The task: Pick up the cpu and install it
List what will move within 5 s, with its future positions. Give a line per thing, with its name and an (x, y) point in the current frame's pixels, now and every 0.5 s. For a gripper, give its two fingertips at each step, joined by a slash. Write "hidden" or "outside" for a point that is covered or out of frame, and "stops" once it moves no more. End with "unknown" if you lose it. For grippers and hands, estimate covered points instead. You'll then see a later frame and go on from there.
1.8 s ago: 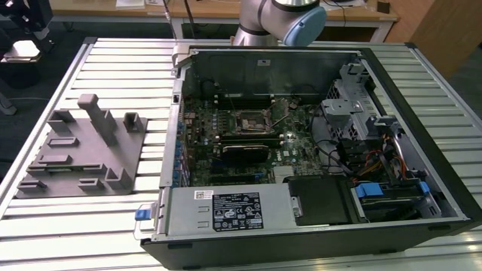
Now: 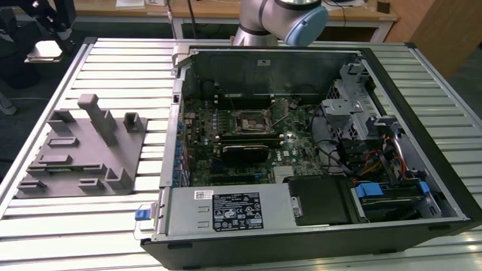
silver square CPU: (44, 52) (51, 52) (59, 52) (64, 52) (70, 52) (74, 52) (79, 52) (83, 52) (90, 52) (97, 52) (102, 52)
gripper: (69, 52)/(38, 53) (76, 52)/(44, 53) (82, 52)/(51, 53) (87, 52)/(55, 53) (91, 52)/(60, 54) (96, 53)/(65, 54) (100, 53)/(70, 54) (105, 53)/(74, 54) (110, 53)/(79, 54) (116, 53)/(85, 54) (124, 53)/(94, 54)

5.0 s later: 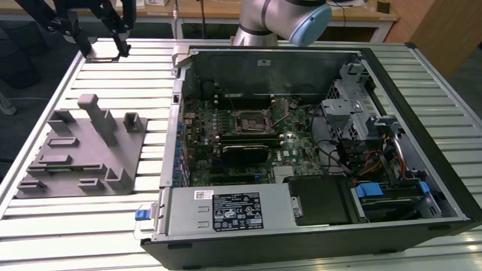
silver square CPU: (102, 52) (114, 52) (126, 52) (138, 52) (149, 52) (158, 52) (167, 52) (180, 52) (192, 52) (203, 53) (214, 56)
gripper: (124, 53)/(94, 54) (135, 53)/(104, 55) (146, 54)/(116, 55) (156, 54)/(126, 55) (167, 54)/(137, 55) (176, 54)/(147, 55) (186, 54)/(156, 55) (196, 54)/(167, 55) (207, 54)/(178, 55) (219, 54)/(190, 55) (228, 57)/(200, 58)

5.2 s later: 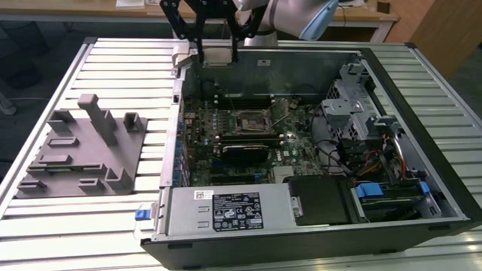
silver square CPU: (218, 56) (225, 61) (233, 65) (239, 68) (244, 72) (248, 75) (253, 78) (257, 81) (259, 85) (259, 88) (259, 91)
gripper: (231, 59)/(203, 59) (239, 63)/(211, 64) (245, 67)/(218, 68) (252, 71)/(226, 71) (258, 74)/(232, 74) (262, 77)/(237, 77) (265, 80)/(241, 80) (268, 82)/(244, 83) (270, 87)/(246, 87) (270, 90)/(247, 90) (269, 92)/(246, 92)

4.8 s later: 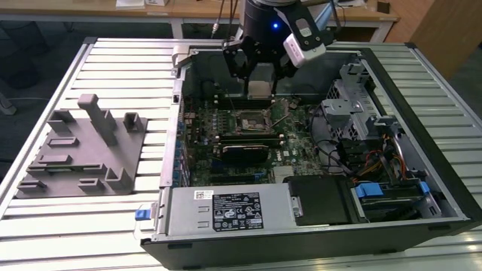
silver square CPU: (259, 90) (259, 92) (258, 95) (257, 97) (257, 99) (256, 102) (256, 103) (256, 104) stops
gripper: (269, 91)/(246, 91) (269, 94)/(246, 94) (268, 96)/(246, 96) (267, 98)/(245, 99) (266, 101)/(245, 101) (266, 103)/(245, 104) (266, 106)/(244, 106) stops

